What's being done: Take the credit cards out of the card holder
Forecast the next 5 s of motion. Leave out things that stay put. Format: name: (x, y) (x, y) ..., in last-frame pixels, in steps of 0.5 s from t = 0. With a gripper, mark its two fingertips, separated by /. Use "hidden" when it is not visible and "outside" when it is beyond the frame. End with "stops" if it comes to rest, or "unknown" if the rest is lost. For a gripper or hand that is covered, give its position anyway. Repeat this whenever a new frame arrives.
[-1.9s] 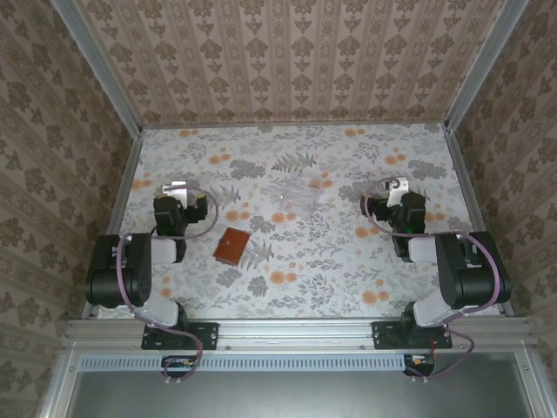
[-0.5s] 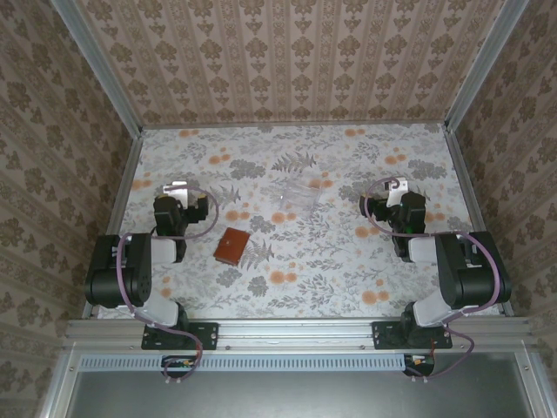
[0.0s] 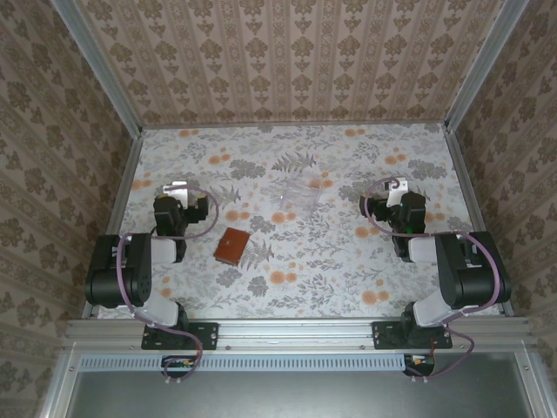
robot's left gripper: (170, 196)/(200, 196) (168, 190)/(199, 191) (178, 188)/(210, 187) (203, 209)/(232, 209) (214, 223)/(241, 222) (215, 224)/(241, 223) (214, 225)/(241, 224) (216, 228)/(243, 227) (217, 232)/(245, 233) (215, 239)/(244, 241) (221, 246)/(247, 248)
robot's right gripper: (366, 194)/(394, 191) (369, 182)/(399, 181) (360, 189)/(383, 191) (329, 194)/(344, 199) (316, 181)/(326, 184) (319, 183)/(326, 186) (320, 185)/(324, 186) (324, 186)/(326, 186) (326, 186)/(329, 187) (325, 186)/(332, 187) (327, 178)/(338, 180)

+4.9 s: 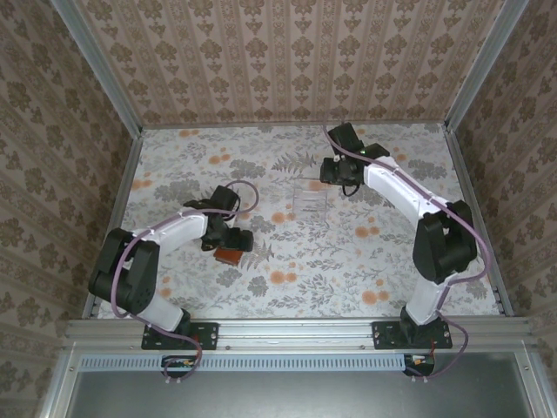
brown leather card holder: (231, 246) (250, 253) (269, 261) (280, 265) (280, 265) (280, 265) (280, 265) (284, 265) (287, 266) (285, 269) (285, 271)
robot's left gripper: (219, 245)/(246, 247) (238, 255)/(259, 259) (265, 264)/(289, 270) (268, 256)/(286, 261) (269, 256)/(282, 259) (270, 259)/(279, 261) (274, 259)/(277, 259) (275, 260)/(276, 260) (271, 256)/(272, 256) (258, 269)/(258, 268) (257, 269)/(258, 269)
robot's right gripper: (326, 176)/(337, 177) (335, 195)/(346, 196) (339, 220)/(349, 221) (339, 223)/(349, 224) (337, 225)/(346, 226) (332, 228)/(341, 230) (316, 242)/(325, 244) (299, 255)/(310, 258) (300, 253)/(314, 254) (282, 258)/(309, 255) (271, 264)/(301, 257)

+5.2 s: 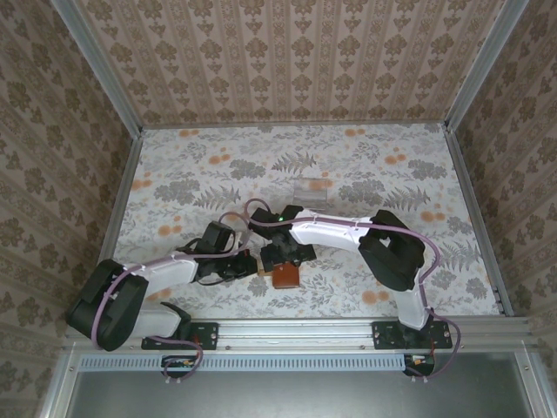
brown leather card holder: (285, 271) (285, 271) (285, 271) (285, 271) (286, 271) (287, 271) (292, 266) (297, 262) stops
black credit card: hidden hidden hidden hidden hidden (287, 269) (289, 265) (291, 260) stops
robot's left gripper: (257, 270)/(258, 269) (257, 270)/(258, 269) (257, 269)/(257, 269) (257, 269)/(257, 269) (256, 269)/(256, 269) (255, 269)/(255, 269) (256, 266)/(256, 266) (258, 257)/(258, 257) (251, 257)/(259, 255) (263, 244)/(276, 243) (272, 254)/(287, 254)
robot's right gripper: (274, 267)/(303, 259) (273, 268)/(302, 260) (273, 268)/(303, 261) (274, 268)/(303, 262) (276, 264)/(305, 257) (294, 259)/(310, 256) (314, 260)/(317, 260) (317, 254)/(321, 254) (320, 257)/(333, 257) (319, 255)/(326, 255) (318, 254)/(324, 254)

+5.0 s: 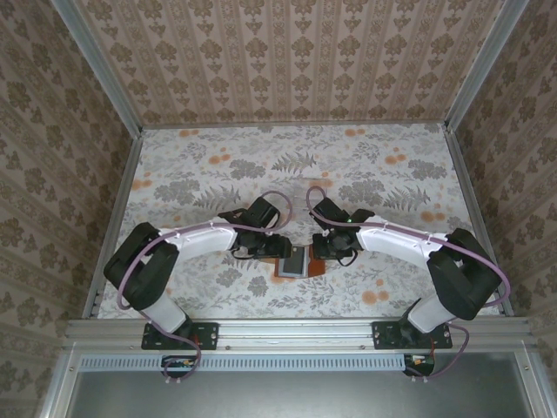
robot's right gripper: (318, 254)/(324, 254) (326, 255)/(342, 253) (329, 258)/(347, 255) (320, 244)/(337, 243) (302, 252)/(311, 253) (297, 258)/(304, 259) (299, 259)/(306, 260) (301, 260)/(308, 261) (297, 259)/(303, 260) (300, 258)/(307, 259) (301, 253)/(308, 254)

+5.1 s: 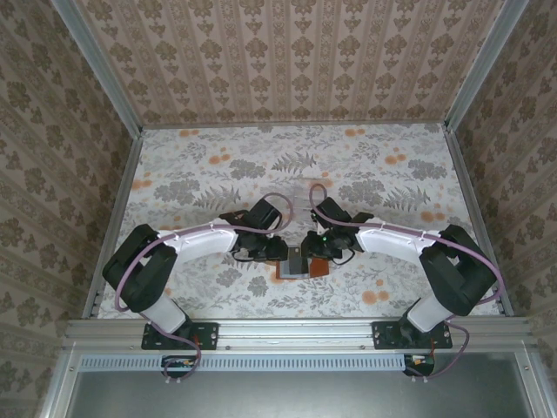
black credit card: (298, 260) (298, 260) (296, 260) (298, 260) (308, 259) (313, 260) (307, 262) (305, 261) (306, 247) (307, 227) (309, 208)
robot's left gripper: (276, 258)/(284, 257) (278, 260)/(286, 260) (278, 260)/(284, 260) (278, 260)/(284, 259) (279, 259)/(284, 259) (277, 260)/(282, 260) (270, 259)/(275, 258) (272, 263)/(279, 262) (272, 262)/(278, 262) (265, 247)/(271, 246) (256, 247)/(262, 245)
robot's right gripper: (304, 253)/(311, 254) (303, 256)/(309, 258) (302, 257)/(305, 258) (304, 256)/(305, 256) (317, 255)/(318, 255) (320, 256)/(321, 256) (311, 257)/(314, 258) (309, 258)/(310, 258) (316, 242)/(317, 242) (310, 209)/(310, 209) (306, 201)/(306, 201)

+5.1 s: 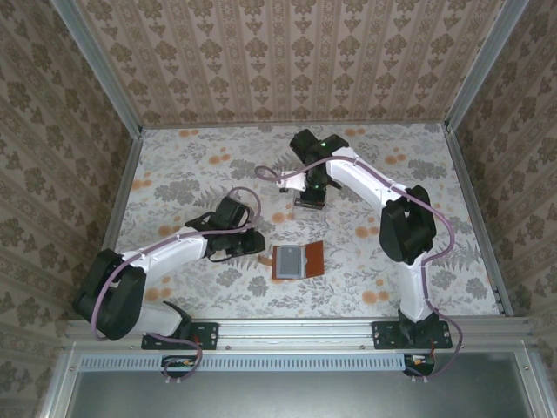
black credit card: (309, 204) (310, 212) (311, 219) (312, 222) (312, 222) hidden hidden hidden hidden hidden hidden
robot's left gripper: (256, 247)/(262, 246) (255, 248)/(261, 247) (254, 249)/(261, 248) (254, 249)/(261, 247) (269, 246)/(275, 245) (271, 256)/(274, 256) (268, 263)/(270, 263) (269, 259)/(271, 259) (265, 257)/(268, 257) (263, 263)/(266, 263) (263, 263)/(266, 263)
robot's right gripper: (308, 201)/(308, 201) (311, 208)/(311, 207) (311, 219)/(311, 215) (310, 205)/(310, 201) (306, 204)/(308, 199) (303, 224)/(307, 223) (300, 237)/(304, 236) (296, 241)/(300, 240) (296, 242)/(300, 241) (289, 254)/(297, 253) (278, 264)/(285, 263)

